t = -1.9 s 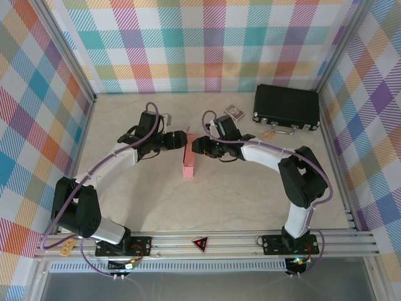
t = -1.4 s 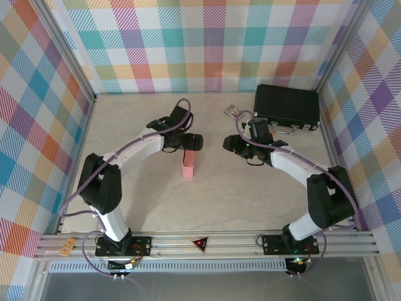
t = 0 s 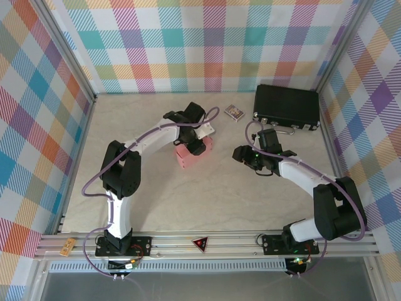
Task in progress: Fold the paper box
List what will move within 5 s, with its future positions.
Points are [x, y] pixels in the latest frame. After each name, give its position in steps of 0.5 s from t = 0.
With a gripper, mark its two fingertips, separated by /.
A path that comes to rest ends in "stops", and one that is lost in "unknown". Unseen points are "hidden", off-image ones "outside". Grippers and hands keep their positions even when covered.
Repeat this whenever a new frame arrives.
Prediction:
robot's left gripper: [195, 143]/[200, 150] [202, 150]/[204, 159] [204, 147]/[205, 159] [202, 141]/[204, 157] [177, 132]/[187, 141] [170, 139]/[180, 144] [173, 144]/[181, 151] [173, 148]/[180, 153] [174, 150]/[180, 154] stops
robot's right gripper: [234, 155]/[243, 160] [236, 158]/[244, 163] [236, 160]/[245, 164] [235, 155]/[244, 158] [230, 140]/[239, 139] [226, 144]/[233, 140] [220, 149]/[225, 144] stops

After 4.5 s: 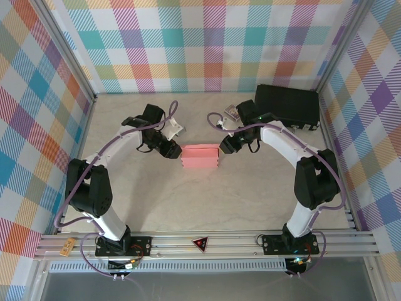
robot's right gripper: [221, 149]/[224, 145] [221, 150]/[224, 146] [220, 149]/[222, 147] [220, 150]/[222, 147] [221, 151]/[224, 148] [221, 152]/[224, 149] [219, 152]/[223, 149] [219, 153]/[223, 150] [221, 154]/[224, 152] stops

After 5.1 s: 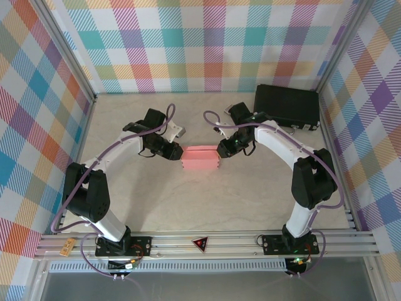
robot's right gripper: [219, 155]/[222, 154] [218, 155]/[221, 154] [217, 156]/[219, 155] [218, 157]/[220, 156] [218, 158]/[220, 157] [218, 158]/[219, 157] [218, 158]/[219, 157] [218, 158]/[219, 157] [218, 160]/[219, 159] [213, 157]/[219, 153] [212, 147]/[218, 145]

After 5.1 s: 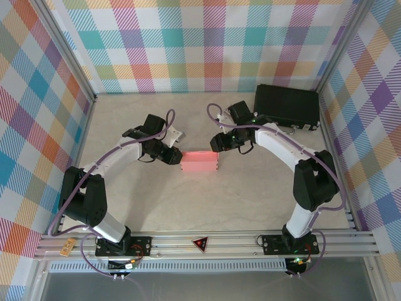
pink paper box: [199, 161] [200, 162] [200, 163] [201, 164] [202, 164] [204, 164] [204, 165] [203, 165] [203, 166] [204, 169] [204, 171]
robot's left gripper: [179, 158]/[181, 160] [178, 159]/[181, 160] [178, 161]/[181, 163] [180, 162]/[183, 163] [181, 162]/[184, 163] [182, 161]/[184, 162] [182, 160]/[185, 161] [183, 160]/[185, 161] [178, 168]/[182, 169] [172, 166]/[178, 169] [168, 154]/[177, 156]
robot's right gripper: [212, 148]/[218, 146] [212, 152]/[219, 150] [213, 155]/[220, 153] [214, 152]/[221, 150] [215, 150]/[223, 147] [216, 161]/[223, 153] [213, 175]/[218, 158] [210, 180]/[214, 164] [210, 182]/[215, 165] [212, 177]/[219, 163] [214, 176]/[223, 164]

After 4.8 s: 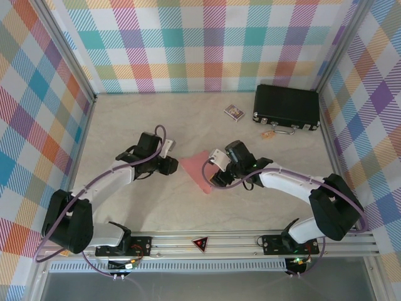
pink paper box: [204, 171] [204, 172] [204, 173] [206, 171] [207, 170] [208, 166] [210, 162] [210, 162] [209, 162] [207, 161] [203, 156]
robot's left gripper: [169, 163]/[176, 165] [180, 141]/[188, 144] [190, 157]/[194, 159] [184, 166]/[189, 166] [186, 168]/[193, 168] [187, 168]/[194, 167] [195, 173]/[202, 171] [186, 153]/[196, 153] [192, 153]/[198, 152] [194, 153]/[197, 153] [191, 150]/[192, 150]
robot's right gripper: [213, 177]/[221, 165] [212, 171]/[221, 162] [213, 175]/[222, 167] [207, 166]/[215, 158] [210, 151]/[220, 143] [217, 160]/[226, 158] [208, 147]/[216, 145] [224, 138]/[235, 139] [221, 165]/[229, 170] [214, 160]/[219, 165] [206, 155]/[211, 158]

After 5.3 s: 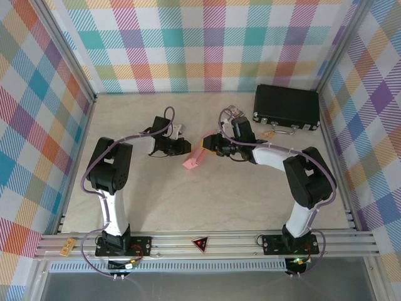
pink paper box: [200, 152] [198, 150] [198, 150] [198, 150] [198, 151] [202, 154] [205, 157] stops
robot's left gripper: [189, 151]/[192, 150] [189, 154]/[192, 153] [168, 134]/[183, 132] [184, 133]/[204, 138] [189, 141]/[204, 148] [195, 144]/[203, 149] [206, 150]/[210, 158] [208, 149]/[209, 161] [209, 145]/[211, 159] [190, 119]/[202, 133] [170, 141]/[186, 145]
robot's right gripper: [200, 145]/[205, 148] [194, 139]/[199, 142] [198, 129]/[205, 131] [232, 143]/[239, 147] [241, 147]/[248, 150] [242, 147]/[250, 151] [244, 151]/[252, 154] [245, 154]/[252, 158] [245, 156]/[253, 160] [240, 142]/[249, 143] [234, 140]/[240, 136]

